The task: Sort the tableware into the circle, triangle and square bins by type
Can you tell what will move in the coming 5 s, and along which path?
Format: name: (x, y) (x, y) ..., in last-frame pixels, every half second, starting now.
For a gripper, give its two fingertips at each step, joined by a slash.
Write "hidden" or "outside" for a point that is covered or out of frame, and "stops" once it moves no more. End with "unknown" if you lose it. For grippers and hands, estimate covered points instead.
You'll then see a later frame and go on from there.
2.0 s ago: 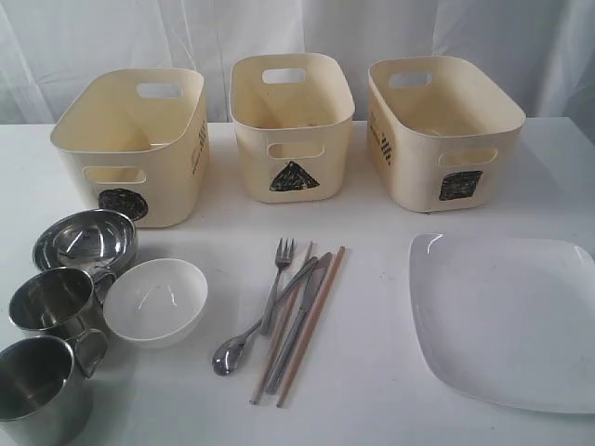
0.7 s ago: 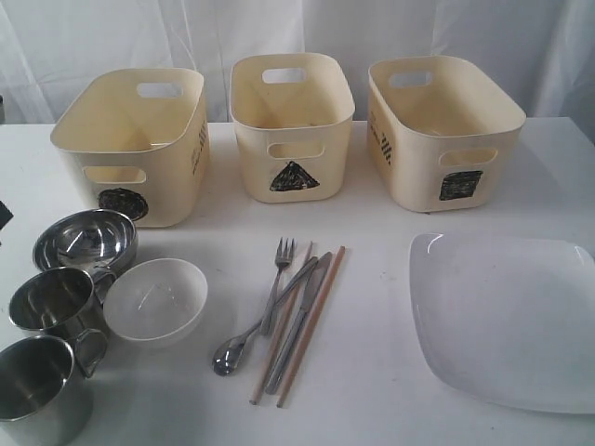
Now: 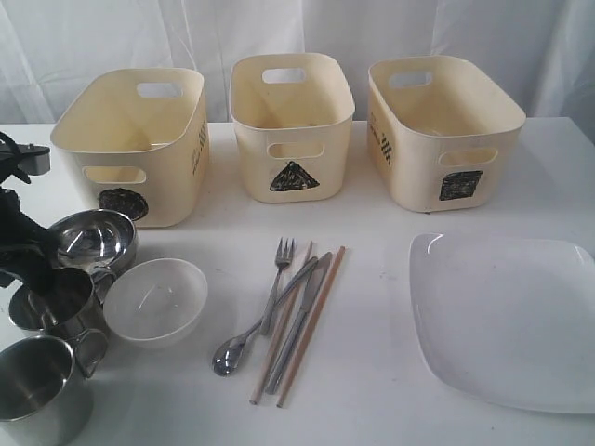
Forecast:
small steel mug: (59, 308) (59, 308) (59, 308) (58, 309) (36, 192) (55, 76) (117, 105) (140, 138) (125, 141) stops
white bowl: (155, 303) (155, 303) (155, 303) (159, 305) (167, 309) stops
robot's left gripper: (19, 279)/(66, 282) (34, 268)/(81, 269) (34, 279)/(78, 283) (47, 307)/(59, 308) (32, 247)/(39, 249) outside (86, 97)/(123, 97) (63, 67)/(111, 71) outside/(23, 198) (12, 226)/(66, 222) (37, 248)/(87, 243)

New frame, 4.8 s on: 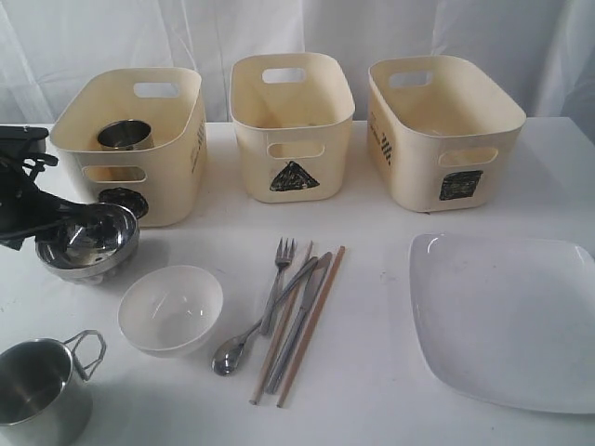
steel bowl: (88, 242) (82, 248) (56, 205) (71, 89) (99, 44) (118, 107) (120, 116) stops
white bowl: (170, 311) (170, 311) (170, 311) (170, 311) (170, 311) (170, 311) (170, 311) (170, 311) (164, 311) (151, 269) (112, 144)
robot's left gripper: (30, 240)/(81, 235) (44, 253)/(80, 249) (19, 244)/(31, 244) outside (78, 52)/(88, 53) (71, 80)/(102, 85) outside/(7, 40) (95, 254)/(131, 260) (133, 291)/(165, 290) (140, 300)/(145, 300) (81, 72)/(89, 73)

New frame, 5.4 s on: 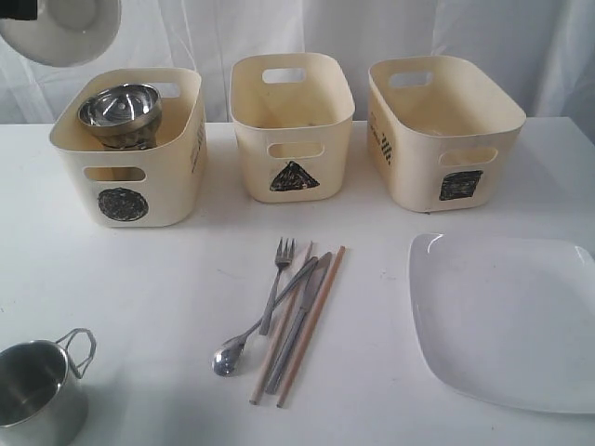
white bowl: (59, 17) (65, 4) (85, 38) (105, 72) (120, 106) stops
robot's left gripper: outside outside (87, 54)/(95, 57) (84, 52)/(127, 72) outside (68, 103)/(71, 105) (10, 288)/(30, 300) (27, 311)/(62, 339) (32, 352)/(62, 378) (56, 242)/(62, 247) outside
robot's right gripper: outside outside outside outside outside outside outside outside outside (585, 369)/outside (586, 369)/outside

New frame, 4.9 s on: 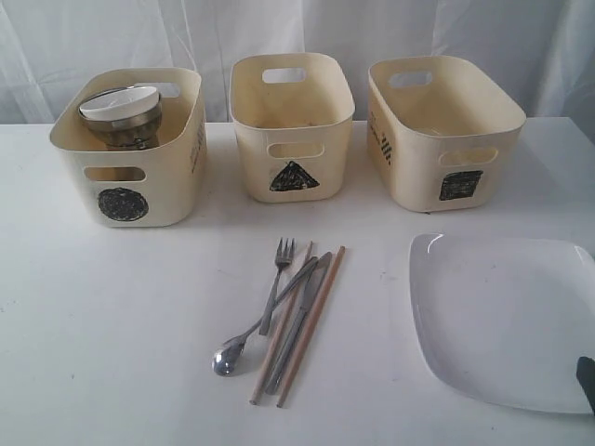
steel mug with wire handle: hidden (113, 78) (115, 123) (117, 169) stops
robot's left gripper: outside (99, 79)/(107, 79) (102, 98)/(127, 99) (65, 32)/(113, 31) (45, 91)/(50, 91) outside outside outside stops
robot's right gripper: (585, 369)/outside outside outside outside outside outside stops

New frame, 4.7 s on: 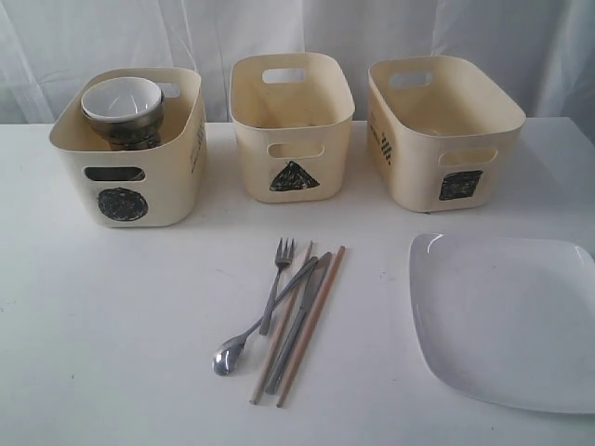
steel fork: (276, 283) (276, 283) (276, 283) (276, 283) (276, 283) (276, 283) (276, 283) (276, 283) (275, 285) (273, 286) (264, 285)
wooden chopstick: (311, 327) (311, 327) (311, 327) (311, 327) (311, 327) (311, 327) (311, 327) (311, 327) (316, 329) stops
robot's right gripper: outside outside outside outside (534, 100)/(535, 100) (416, 264)/(416, 264) (255, 255)/(260, 254) (239, 303)/(280, 292) (244, 288)/(283, 279) (253, 297)/(286, 289) (260, 289)/(266, 288)

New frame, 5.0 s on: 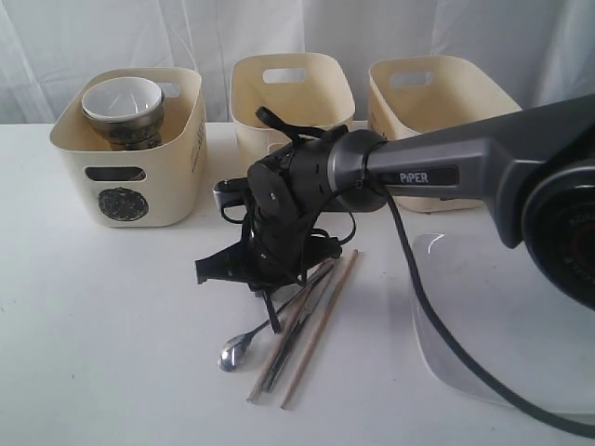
steel fork: (264, 285) (275, 148) (324, 39) hidden hidden hidden hidden hidden hidden hidden hidden
steel spoon: (271, 319) (273, 317) (273, 317) (273, 317) (273, 317) (273, 317) (273, 317) (271, 316) (268, 317) (266, 303) (265, 295)
wooden chopstick: (320, 329) (322, 330) (322, 330) (322, 330) (322, 330) (322, 330) (322, 330) (322, 330) (322, 330) (341, 353) (353, 367)
robot's right gripper: (260, 289)/(266, 288) (269, 164)/(275, 162) (317, 16)/(323, 15) (304, 60)/(323, 58) (346, 177)/(349, 176) (277, 314)/(276, 306) (249, 316)/(246, 287) (256, 339)/(253, 311) (258, 346)/(255, 319) (256, 337)/(255, 335) (220, 227)/(221, 224)

